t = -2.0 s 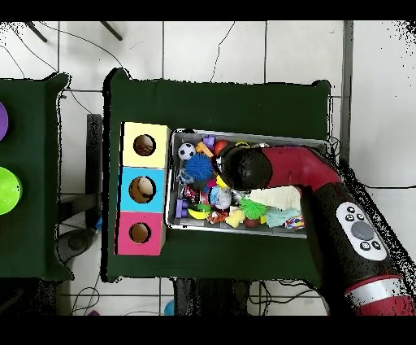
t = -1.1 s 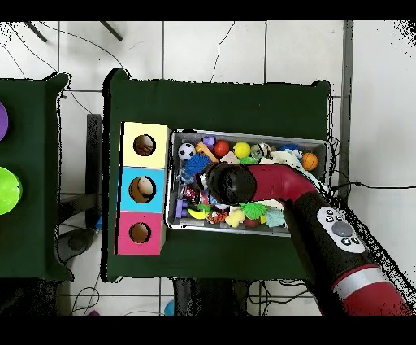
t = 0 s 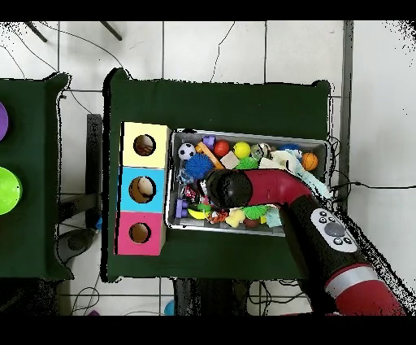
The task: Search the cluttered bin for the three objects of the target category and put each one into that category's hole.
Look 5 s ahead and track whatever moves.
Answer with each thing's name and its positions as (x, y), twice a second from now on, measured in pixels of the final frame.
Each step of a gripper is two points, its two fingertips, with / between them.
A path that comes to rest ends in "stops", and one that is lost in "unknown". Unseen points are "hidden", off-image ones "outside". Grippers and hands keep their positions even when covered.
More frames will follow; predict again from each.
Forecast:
gripper: (204, 182)/(215, 176) (205, 185)/(215, 180) (207, 186)/(218, 180) (212, 187)/(223, 182) (213, 185)/(224, 180) (223, 177)/(234, 172) (251, 167)/(262, 163) (282, 165)/(294, 162) (289, 167)/(301, 163) (288, 169)/(301, 165) (281, 172)/(293, 168)

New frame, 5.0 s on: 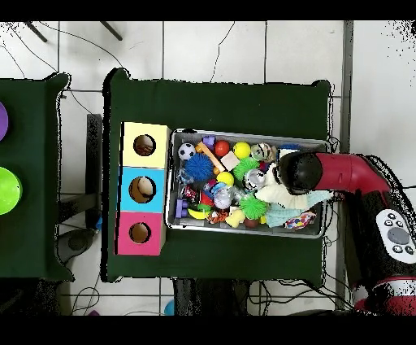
cream cloth: (285, 182) (284, 183) (283, 183) (281, 185) (276, 190) (263, 191) (241, 188) (228, 183) (226, 181) (221, 180) (207, 180)
shiny silver ball: (255, 180) (244, 182) (241, 183) (241, 183) (241, 183) (240, 182) (240, 182) hidden hidden (242, 183) (242, 183)
gripper: (282, 172)/(294, 168) (285, 171)/(285, 171) (285, 171)/(285, 171) (283, 176)/(283, 176) (267, 187)/(267, 187) (246, 191)/(246, 191) (226, 184)/(226, 184) (218, 181)/(218, 181) (217, 178)/(217, 178) (213, 176)/(213, 176) (197, 176)/(197, 176)

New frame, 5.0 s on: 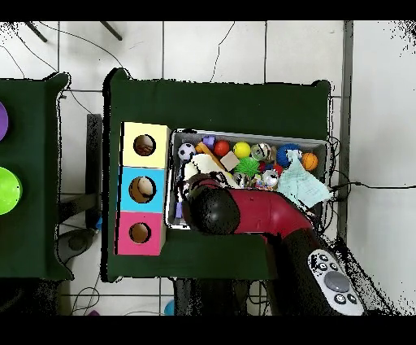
gripper: (196, 176)/(196, 176) (189, 179)/(199, 175) (195, 184)/(208, 179) (217, 190)/(230, 185) (239, 186)/(252, 182) (255, 183)/(267, 179) (261, 182)/(273, 177) (261, 188)/(273, 183) (259, 193)/(271, 189) (261, 193)/(268, 190) (266, 192)/(266, 192)

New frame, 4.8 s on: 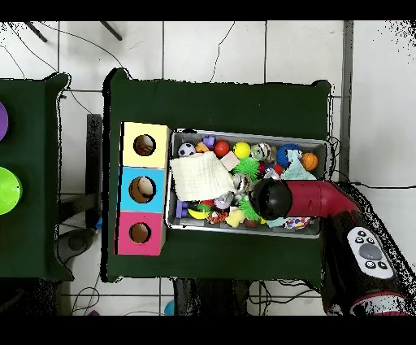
multicoloured spotted pouch: hidden (262, 193) (260, 193) (261, 186) (247, 180) (220, 172) (169, 160) (156, 155) (155, 152) (153, 145) (149, 145)
gripper: (265, 192)/(265, 192) (267, 192)/(267, 192) (269, 185)/(269, 185) (268, 174)/(268, 174) (260, 168)/(260, 168) (231, 160)/(231, 160) (170, 148)/(170, 148) (160, 146)/(160, 146) (163, 145)/(163, 145) (162, 135)/(162, 135) (159, 138)/(159, 138)

